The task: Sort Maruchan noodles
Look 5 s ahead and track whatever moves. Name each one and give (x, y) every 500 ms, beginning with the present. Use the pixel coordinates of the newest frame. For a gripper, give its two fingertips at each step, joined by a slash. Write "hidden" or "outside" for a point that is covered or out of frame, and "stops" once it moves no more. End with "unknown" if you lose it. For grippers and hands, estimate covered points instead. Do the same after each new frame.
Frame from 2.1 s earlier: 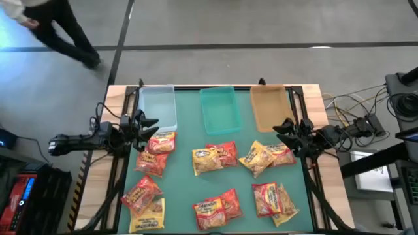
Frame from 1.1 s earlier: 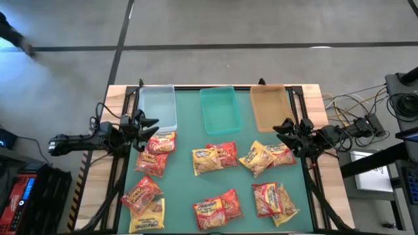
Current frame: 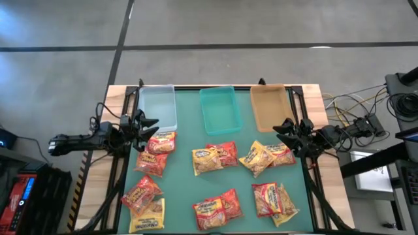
robot's left gripper: (159, 121)/(159, 127) (159, 121)/(159, 127) (159, 121)/(159, 127) (159, 121)/(159, 127) (159, 121)/(159, 127) (159, 121)/(159, 127) (159, 121)/(158, 127) (159, 121)/(159, 127) (163, 124)/(164, 129) (165, 130)/(167, 136) (167, 137)/(169, 142)

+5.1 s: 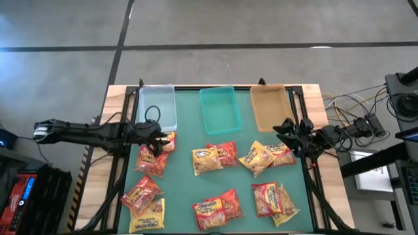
robot's left gripper: (168, 136)/(170, 142) (179, 141)/(181, 149) (190, 148)/(193, 158) (198, 151)/(201, 161) (198, 157)/(201, 166) stops
robot's right gripper: (273, 136)/(271, 129) (273, 136)/(271, 129) (273, 136)/(271, 129) (273, 136)/(271, 129) (273, 136)/(271, 129) (273, 133)/(271, 127) (273, 131)/(272, 125) (275, 127)/(273, 122) (268, 128)/(267, 122) (244, 139)/(247, 135) (227, 154)/(232, 150)

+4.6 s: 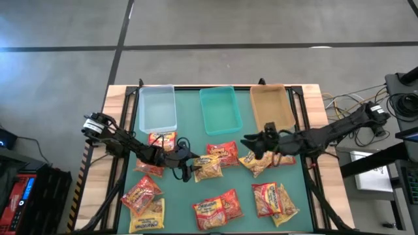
yellow Maruchan noodle packet: (207, 168) (208, 168) (206, 168) (204, 168) (205, 168) (206, 168) (206, 168) (207, 167) (208, 158) (210, 137) (211, 126)
robot's left gripper: (200, 158)/(202, 167) (200, 158)/(202, 167) (196, 161)/(198, 169) (193, 167)/(194, 175) (193, 167)/(195, 176) (196, 168)/(197, 177) (198, 168)/(199, 178) (196, 166)/(196, 175) (192, 162)/(191, 172) (192, 156)/(192, 166) (190, 139)/(194, 148)
robot's right gripper: (241, 141)/(244, 137) (224, 157)/(229, 153) (215, 170)/(220, 166) (214, 173)/(219, 169) (214, 173)/(220, 168) (210, 170)/(216, 166) (210, 169)/(214, 165) (210, 170)/(213, 167) (212, 168)/(214, 164) (219, 129)/(221, 125) (217, 128)/(219, 124)

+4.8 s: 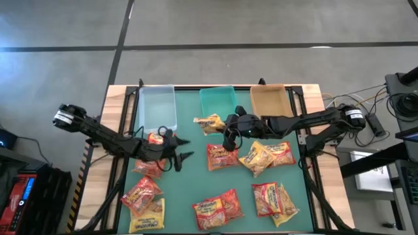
yellow Maruchan noodle packet: (211, 124) (210, 129) (209, 134) (208, 136) (206, 139) (205, 140) (204, 139) (203, 136) (203, 133) (195, 122) (178, 106)
robot's left gripper: (191, 142)/(194, 151) (192, 161)/(191, 170) (191, 186)/(182, 194) (188, 172)/(181, 181) (190, 146)/(188, 154) (195, 140)/(194, 151) (200, 136)/(200, 148) (203, 137)/(202, 146) (203, 138)/(203, 143) (195, 118)/(197, 122) (167, 101)/(169, 104)
robot's right gripper: (217, 128)/(219, 123) (216, 134)/(218, 129) (216, 137)/(217, 133) (217, 140)/(219, 136) (214, 142)/(215, 137) (212, 143)/(213, 139) (211, 144)/(212, 139) (211, 144)/(211, 139) (213, 144)/(214, 136) (228, 137)/(232, 128) (229, 140)/(233, 132)

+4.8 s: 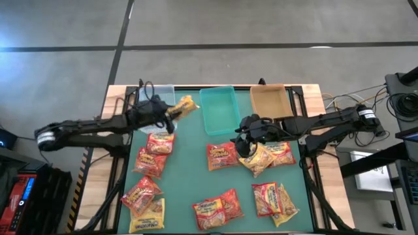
yellow Maruchan noodle packet: (182, 108) (172, 102) (163, 96) (156, 92) stops
robot's left gripper: (179, 107)/(181, 111) (154, 92)/(157, 94) (154, 95)/(158, 97) (151, 89)/(156, 93) (149, 85)/(156, 89) (158, 79)/(164, 82) (188, 112)/(189, 116) (191, 136)/(193, 142) (192, 144)/(194, 149) (199, 146)/(202, 151) (205, 147)/(208, 150)
robot's right gripper: (231, 139)/(235, 131) (228, 139)/(233, 132) (230, 138)/(234, 131) (230, 138)/(234, 131) (229, 138)/(234, 131) (229, 138)/(234, 132) (226, 149)/(230, 143) (225, 162)/(230, 156) (229, 170)/(234, 164) (233, 167)/(237, 161) (231, 166)/(236, 160)

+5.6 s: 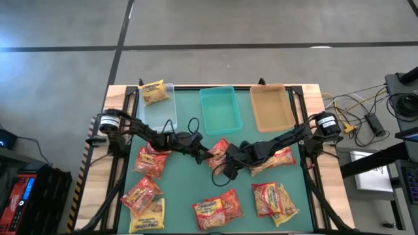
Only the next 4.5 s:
red Maruchan noodle packet: (220, 156) (219, 158) (217, 161) (215, 159) (211, 155) (210, 155) (210, 156) (209, 156) (206, 156) (204, 156)
robot's left gripper: (212, 152)/(214, 156) (211, 154)/(213, 157) (212, 158)/(212, 159) (211, 157)/(211, 157) (209, 152)/(209, 152) (206, 152)/(206, 152) (206, 152)/(206, 152) (206, 155)/(206, 155) (203, 155)/(203, 158) (200, 157)/(200, 163)
robot's right gripper: (227, 164)/(231, 158) (222, 162)/(226, 155) (225, 174)/(228, 168) (227, 179)/(229, 173) (226, 179)/(229, 173) (224, 172)/(226, 165) (219, 170)/(222, 164) (217, 169)/(221, 162) (214, 169)/(218, 162) (212, 166)/(215, 159)

